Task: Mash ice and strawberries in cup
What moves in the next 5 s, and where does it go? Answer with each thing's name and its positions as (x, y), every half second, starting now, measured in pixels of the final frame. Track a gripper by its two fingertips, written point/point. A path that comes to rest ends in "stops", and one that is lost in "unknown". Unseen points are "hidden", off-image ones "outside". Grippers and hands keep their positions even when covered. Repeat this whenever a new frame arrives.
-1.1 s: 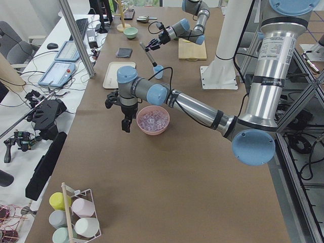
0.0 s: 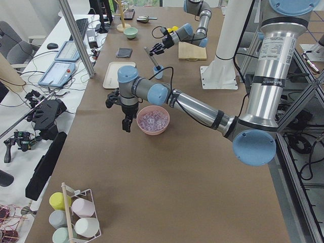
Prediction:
steel muddler with black tip: (152, 59) (152, 58) (151, 56) (150, 55) (151, 60) (151, 57) (150, 53) (150, 49) (150, 43) (155, 41) (157, 39)
robot's right gripper: (148, 55)/(148, 53) (148, 56)/(148, 54) (148, 52)/(147, 50) (147, 51)/(145, 49) (147, 56)/(146, 54) (148, 57)/(147, 56) (149, 49)/(148, 47) (144, 46)/(143, 44) (146, 41)/(145, 40) (152, 39)/(152, 38) (153, 40)/(152, 39)

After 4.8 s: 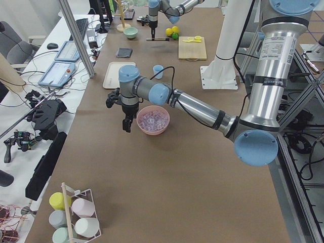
robot's left gripper: (128, 132)/(134, 119) (127, 130)/(134, 117) (127, 129)/(133, 116) (127, 128)/(133, 116) (127, 128)/(133, 116) (126, 131)/(132, 119) (115, 148)/(121, 132) (118, 167)/(123, 149) (125, 175)/(129, 157) (128, 176)/(132, 159) (128, 177)/(133, 160)
robot's right gripper: (153, 40)/(153, 39) (153, 40)/(152, 39) (153, 40)/(153, 38) (153, 40)/(153, 38) (152, 41)/(152, 36) (148, 33)/(148, 28) (149, 17)/(149, 13) (156, 10)/(155, 6) (158, 9)/(158, 5) stops

